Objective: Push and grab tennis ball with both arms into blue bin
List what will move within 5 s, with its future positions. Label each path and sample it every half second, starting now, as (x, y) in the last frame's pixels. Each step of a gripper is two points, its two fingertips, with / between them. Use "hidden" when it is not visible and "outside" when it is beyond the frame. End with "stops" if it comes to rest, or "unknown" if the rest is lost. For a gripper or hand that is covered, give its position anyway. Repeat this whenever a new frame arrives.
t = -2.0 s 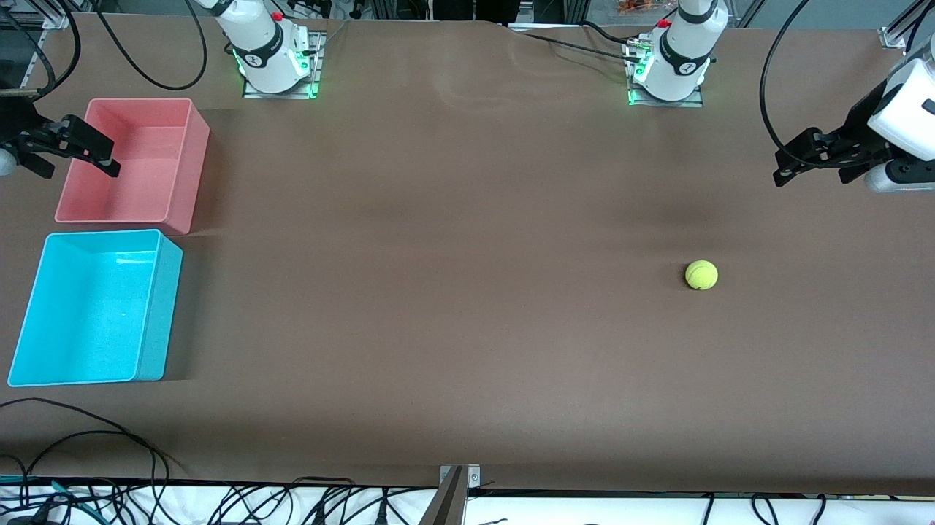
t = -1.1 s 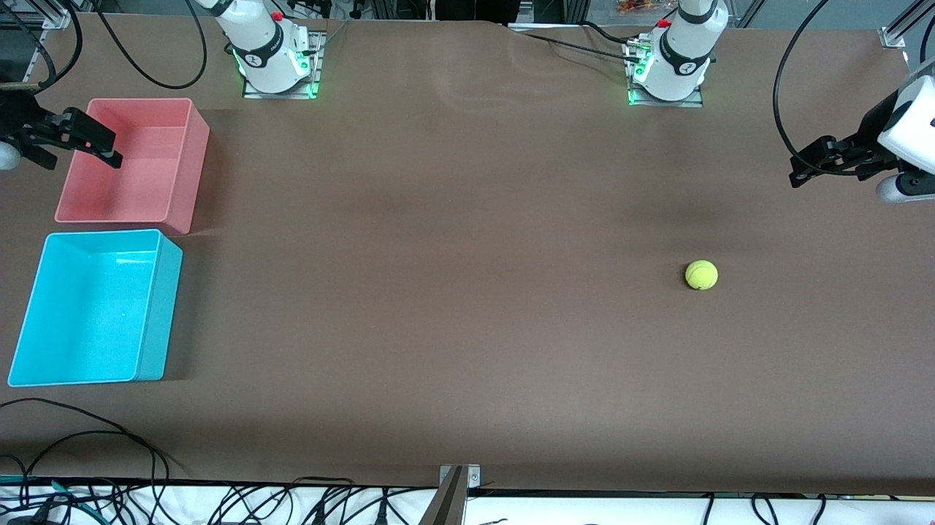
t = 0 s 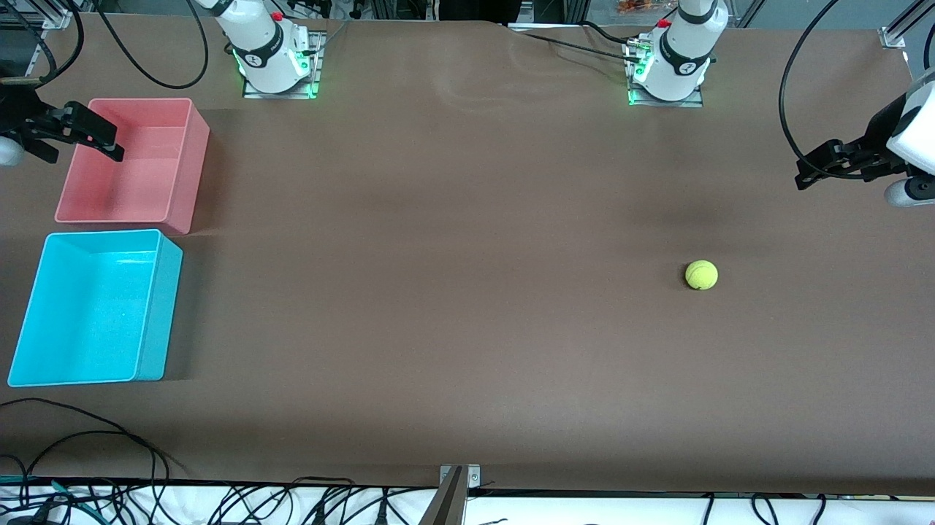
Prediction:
robot's left gripper: (800, 182)/(860, 175) (795, 185)/(855, 178) (803, 200)/(862, 193) (780, 213)/(834, 206) (761, 237)/(811, 230) (741, 247)/(787, 241) (732, 254)/(776, 249) (738, 254)/(757, 257) (750, 252)/(750, 253) (742, 243)/(743, 244) (745, 241)/(747, 244)

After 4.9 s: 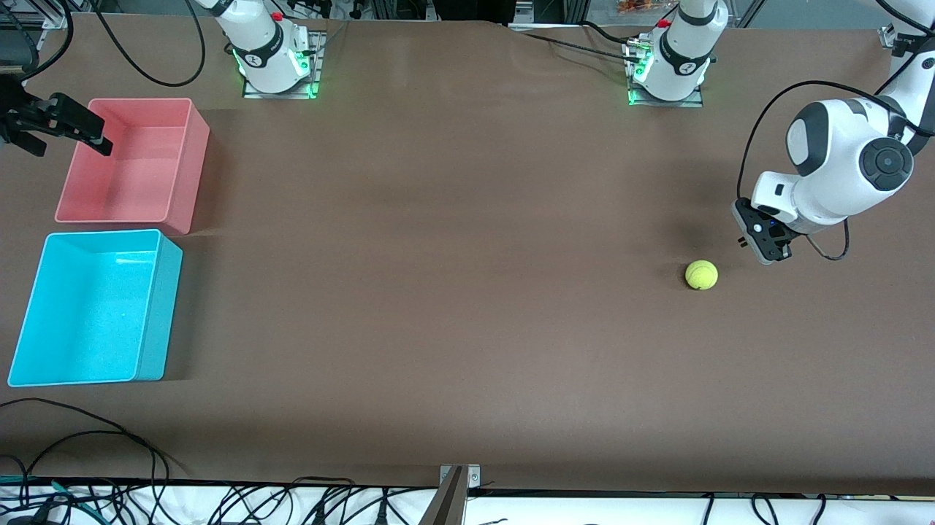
robot's left gripper: (744, 241)/(746, 244) (739, 243)/(740, 246) (732, 250)/(733, 253) (735, 254)/(736, 257) (732, 257)/(732, 261) (738, 263)/(738, 266) (737, 268)/(737, 271) (735, 272)/(735, 275) (729, 276)/(730, 277) (725, 269)/(725, 269) (719, 273)/(719, 273)

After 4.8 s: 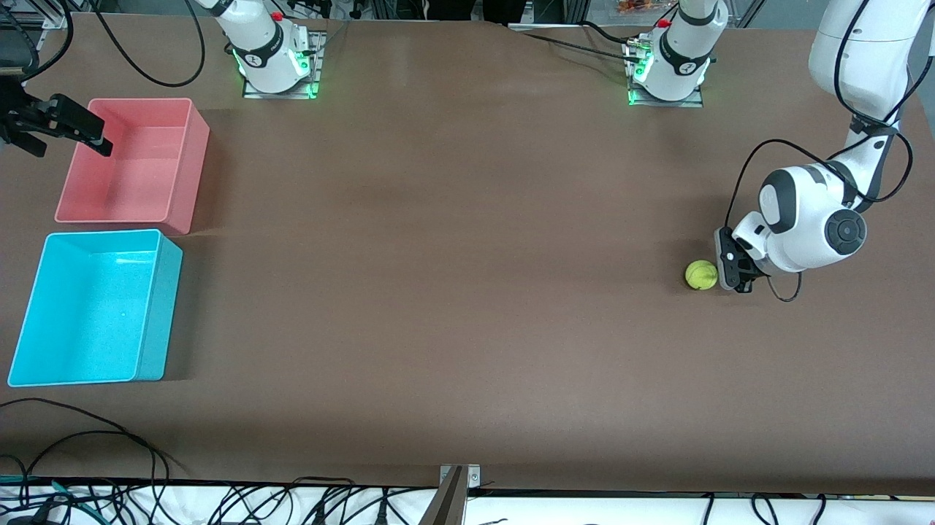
yellow tennis ball: (701, 274) (701, 274) (645, 281) (553, 289) (421, 297) (297, 305) (198, 312) (198, 315) (205, 318) stops
robot's left gripper: (719, 271)/(719, 272) (718, 274)/(718, 274) (711, 276)/(711, 277) (597, 263)/(598, 266) (611, 265)/(613, 269) (615, 265)/(617, 270) (629, 264)/(636, 278) (662, 256)/(681, 286) (726, 251)/(757, 285) (786, 220)/(825, 257) (845, 176)/(896, 217)
robot's right gripper: (46, 151)/(107, 151) (46, 151)/(107, 151) (46, 151)/(107, 151) (45, 151)/(106, 151) (46, 151)/(107, 151) (51, 156)/(111, 156) (102, 189)/(161, 185) (164, 227)/(220, 217) (178, 265)/(231, 254) (170, 306)/(218, 292) (171, 323)/(216, 310)

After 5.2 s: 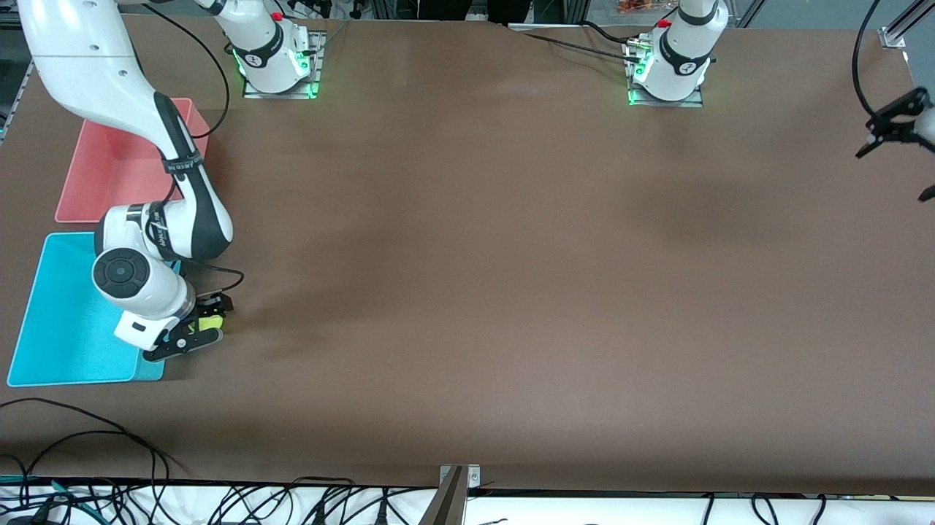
yellow tennis ball: (209, 321) (209, 321) (206, 319) (153, 290) (110, 260) (118, 259) (129, 259) stops
robot's left gripper: (862, 156)/(919, 195) (835, 142)/(899, 165) (823, 144)/(887, 163) (805, 149)/(869, 157) stops
robot's right gripper: (175, 327)/(219, 314) (189, 328)/(223, 317) (188, 325)/(217, 316) (132, 293)/(166, 284) (99, 264)/(123, 253) (128, 265)/(146, 254) (118, 269)/(144, 253) (66, 260)/(99, 244) (17, 218)/(68, 213) outside/(54, 181) outside/(44, 178)

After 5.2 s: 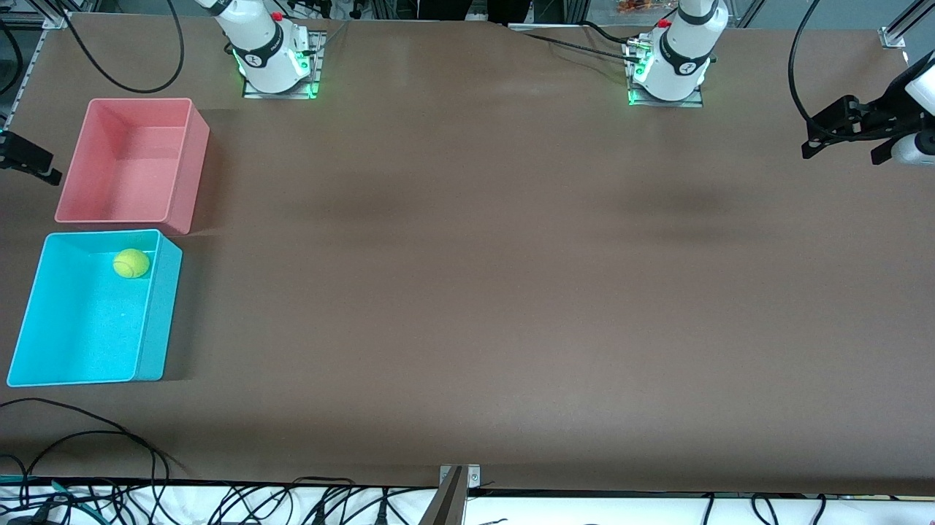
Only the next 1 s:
robot's right gripper: outside/(56, 179) (30, 179)/(92, 178) (56, 178)/(117, 177)

